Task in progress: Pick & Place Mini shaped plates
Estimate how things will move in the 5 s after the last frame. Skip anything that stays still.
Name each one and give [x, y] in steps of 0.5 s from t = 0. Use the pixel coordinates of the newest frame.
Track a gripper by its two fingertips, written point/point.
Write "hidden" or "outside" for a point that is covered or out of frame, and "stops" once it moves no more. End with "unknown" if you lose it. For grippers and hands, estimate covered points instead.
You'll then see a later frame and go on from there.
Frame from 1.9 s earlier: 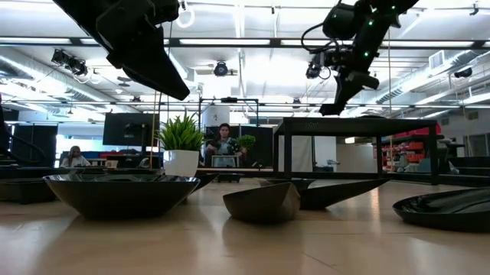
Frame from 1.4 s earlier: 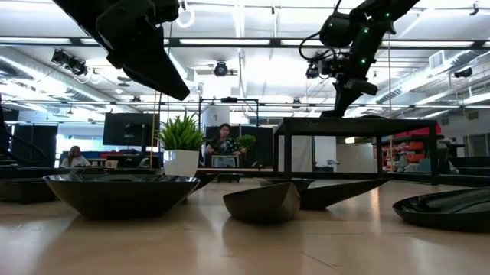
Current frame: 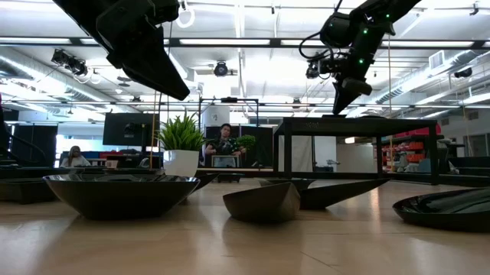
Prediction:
robot's right gripper: [335, 114]/[335, 113] [333, 113]/[333, 113] [327, 110]/[327, 110] [331, 113]/[331, 113] [326, 111]/[326, 111] [339, 118]/[339, 118] [338, 115]/[338, 115] [347, 116]/[347, 116] [344, 122]/[345, 122] [343, 121]/[343, 121] [335, 107]/[335, 107]

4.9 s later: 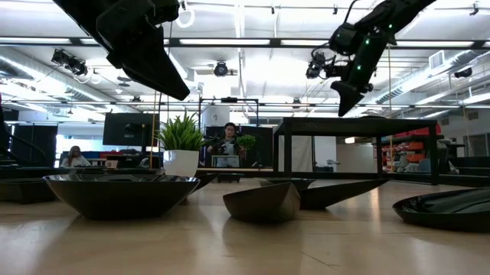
black teardrop plate: [452, 210] [452, 210] [452, 210] [452, 210] [452, 210] [452, 208] [453, 206] [453, 205] [439, 201] [395, 192] [372, 186]
robot's right gripper: [339, 114]/[339, 114] [312, 71]/[312, 71] [404, 2]/[381, 24] outside/[464, 136] outside/[432, 194] [385, 186]/[375, 172] outside/[442, 77] outside outside/[487, 226] [412, 212]/[412, 212] [414, 178]/[413, 178]

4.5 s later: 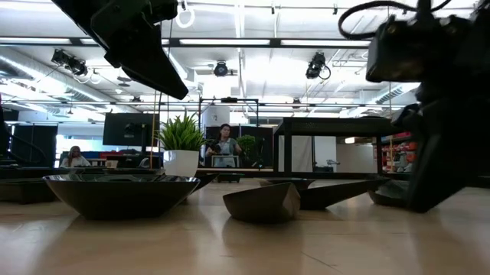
black teardrop plate: [395, 192] [372, 186] [370, 186] [367, 186] [363, 186] [360, 185] [353, 174] [331, 146] [310, 118] [296, 108] [298, 116]
robot's right gripper: [412, 212]/[412, 212] [414, 178]/[413, 178] [414, 182]/[416, 177] [384, 193]/[394, 187] [364, 187]/[371, 182] [363, 186]/[370, 182] [357, 151]/[364, 155] [295, 55]/[309, 68] [283, 84]/[298, 90] [289, 103]/[303, 107] [291, 109]/[305, 113]

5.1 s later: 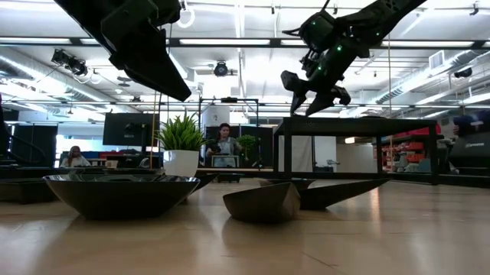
robot's right gripper: [291, 111]/[305, 115] [288, 113]/[305, 117] [287, 111]/[302, 115] [286, 107]/[294, 110] [295, 115]/[295, 115] [293, 116]/[294, 116] [289, 114]/[289, 114] [290, 116]/[290, 116] [285, 116]/[285, 116] [283, 114]/[284, 115] [292, 109]/[293, 109]

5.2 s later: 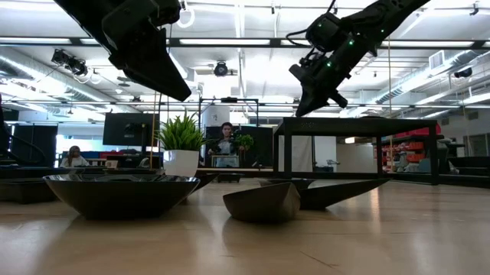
robot's right gripper: [297, 115]/[297, 116] [298, 115]/[298, 116] [299, 116]/[300, 116] [295, 112]/[296, 112] [286, 104]/[286, 104] [283, 113]/[283, 113] [286, 114]/[286, 114] [265, 76]/[265, 77] [309, 57]/[307, 59] [321, 106]/[310, 109] [305, 135]/[293, 129]

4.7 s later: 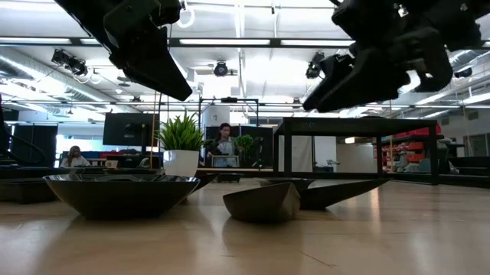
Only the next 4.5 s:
shallow black dish: [287, 185] [287, 185] [287, 185] [296, 131] [305, 77] [319, 67] [326, 103] [330, 116] stops
robot's right gripper: [317, 109]/[305, 107] [300, 164]/[287, 156] [291, 186]/[286, 179] [291, 178]/[291, 177] [288, 40]/[288, 40] [325, 70]/[325, 70] [331, 105]/[331, 104] [332, 114]/[331, 113] [335, 110]/[331, 105] [331, 102]/[331, 101]

